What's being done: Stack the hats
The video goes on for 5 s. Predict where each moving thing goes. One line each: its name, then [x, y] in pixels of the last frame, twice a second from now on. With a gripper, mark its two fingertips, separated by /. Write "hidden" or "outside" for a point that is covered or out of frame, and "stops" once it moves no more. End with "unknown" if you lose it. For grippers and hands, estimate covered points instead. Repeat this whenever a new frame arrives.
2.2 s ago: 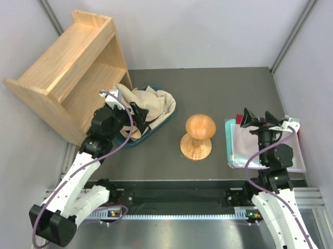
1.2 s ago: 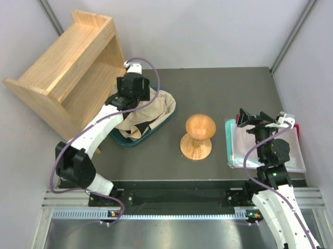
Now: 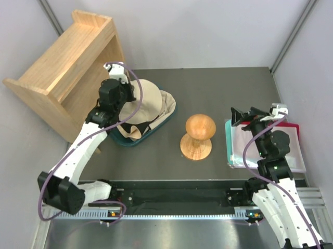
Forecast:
beige bucket hat: [142, 101] [157, 103] [165, 110] [176, 118] [193, 125] [202, 129] [201, 134] [199, 137] stops
robot's left gripper: [133, 87]/[133, 87] [148, 89]/[148, 89] [155, 96]/[155, 96] [169, 105]/[169, 105] [190, 111]/[190, 111] [189, 105]/[200, 115] [161, 104]/[178, 111] [140, 111]/[158, 112] [131, 117]/[149, 116] [133, 116]/[150, 115] [135, 107]/[146, 106]
robot's right gripper: [233, 107]/[251, 107] [200, 112]/[210, 105] [177, 116]/[185, 110] [183, 111]/[183, 111] [206, 120]/[206, 120] [221, 130]/[221, 130] [220, 137]/[220, 137] [220, 142]/[220, 142] [221, 143]/[234, 148] [226, 134]/[241, 138] [220, 131]/[236, 134]

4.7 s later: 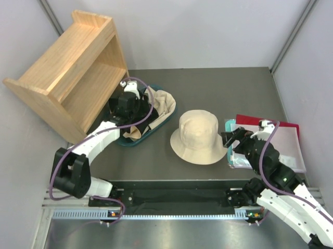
black bucket hat: [133, 114] [133, 114] [136, 113] [142, 114] [144, 121] [149, 122] [169, 120] [199, 119] [202, 124] [201, 128] [199, 132]
robot's left gripper: [133, 108]/[149, 107] [141, 106]/[141, 106] [139, 96]/[139, 96] [140, 99]/[140, 99] [141, 104]/[141, 104] [143, 106]/[143, 106] [154, 98]/[154, 98] [188, 97]/[188, 97] [192, 105]/[192, 105] [190, 110]/[190, 110] [184, 118]/[184, 118]
robot's right gripper: [222, 132]/[238, 136] [219, 131]/[235, 133] [222, 115]/[239, 115] [181, 116]/[194, 108] [162, 122]/[171, 112] [162, 119]/[162, 119] [180, 104]/[180, 104] [214, 98]/[214, 98] [217, 105]/[217, 105] [213, 111]/[213, 111] [207, 117]/[207, 117]

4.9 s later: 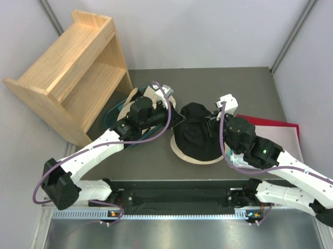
black bucket hat: [199, 132] [200, 132] [201, 132] [201, 133] [202, 134] [203, 136] stops
robot's left gripper: [184, 118]/[184, 118] [180, 122]/[180, 122] [178, 122]/[178, 122] [178, 122]/[178, 122] [178, 123]/[178, 123] [172, 128]/[182, 136] [181, 144]/[190, 151] [182, 151]/[193, 157] [154, 127]/[171, 132] [138, 112]/[151, 113] [143, 110]/[148, 111]
robot's right gripper: [207, 116]/[207, 116] [201, 121]/[219, 116] [224, 99]/[242, 100] [216, 119]/[225, 123] [222, 125]/[222, 125] [225, 131]/[225, 131] [227, 137]/[227, 137] [226, 138]/[231, 140] [241, 121]/[259, 127] [239, 118]/[257, 123] [236, 119]/[254, 124]

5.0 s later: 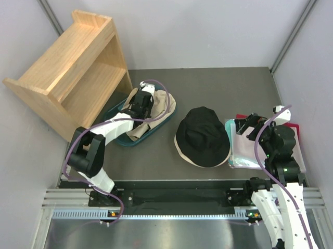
crumpled beige bucket hat: [146, 109] [147, 107] [158, 95] [166, 96] [170, 98] [171, 99] [178, 102] [188, 105] [192, 109] stops
robot's left gripper: [144, 110]/[146, 110] [143, 103]/[143, 103] [147, 92]/[147, 92] [151, 95]/[151, 95] [152, 97]/[152, 97] [147, 93]/[147, 93] [160, 90]/[160, 90] [176, 89]/[176, 89] [170, 92]/[170, 92] [175, 97]/[175, 97] [180, 97]/[180, 97]
robot's right gripper: [236, 119]/[254, 123] [236, 117]/[254, 118] [215, 110]/[228, 105] [185, 115]/[197, 105] [183, 106]/[193, 97] [190, 106]/[190, 106] [197, 119]/[197, 119] [207, 125]/[207, 125] [209, 128]/[209, 128] [208, 132]/[209, 132] [205, 127]/[216, 123]

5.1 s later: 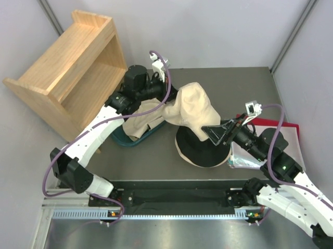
crumpled beige bucket hat: [191, 109] [191, 109] [191, 115] [198, 122] [200, 127] [199, 129] [198, 128] [198, 127] [201, 130] [203, 132] [204, 132]
robot's left gripper: [181, 94]/[181, 94] [183, 92]/[183, 92] [181, 98]/[181, 98] [190, 108]/[190, 108] [190, 110]/[190, 110] [191, 107]/[191, 107] [193, 103]/[193, 103] [194, 103]/[194, 103] [188, 95]/[197, 106] [170, 103]/[183, 114] [181, 135]/[190, 146]
robot's right gripper: [202, 126]/[212, 122] [199, 134]/[205, 126] [189, 143]/[195, 134] [207, 127]/[222, 125] [218, 113]/[237, 114] [217, 116]/[230, 117] [217, 123]/[227, 125] [219, 127]/[221, 128] [224, 131]/[224, 131] [228, 136]/[228, 136] [227, 136]/[232, 138]

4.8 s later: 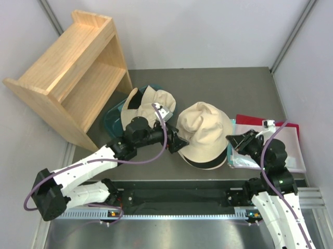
beige bucket hat: [204, 141] [204, 141] [205, 141] [205, 141] [206, 141] [209, 138] [210, 129] stops
black bucket hat: [204, 139] [204, 139] [206, 139] [205, 139] [206, 139] [209, 136] [211, 127] stops
crumpled beige bucket hat: [204, 132] [204, 132] [204, 132] [205, 132] [207, 134] [210, 133] [212, 123] stops
robot's left gripper: [179, 131]/[189, 142] [183, 137]/[192, 148] [182, 140]/[192, 150] [183, 139]/[193, 149] [183, 139]/[194, 148] [187, 136]/[198, 143] [180, 118]/[193, 121] [176, 105]/[190, 109] [163, 97]/[179, 101] [184, 109]/[199, 118] [187, 111]/[202, 119]
robot's right gripper: [228, 136]/[229, 136] [225, 130]/[233, 133] [229, 129]/[229, 129] [232, 137]/[232, 137] [231, 144]/[231, 144] [226, 148]/[226, 148] [222, 142]/[222, 142] [224, 132]/[237, 139] [234, 122]/[249, 129] [247, 113]/[259, 121] [236, 119]/[244, 123]

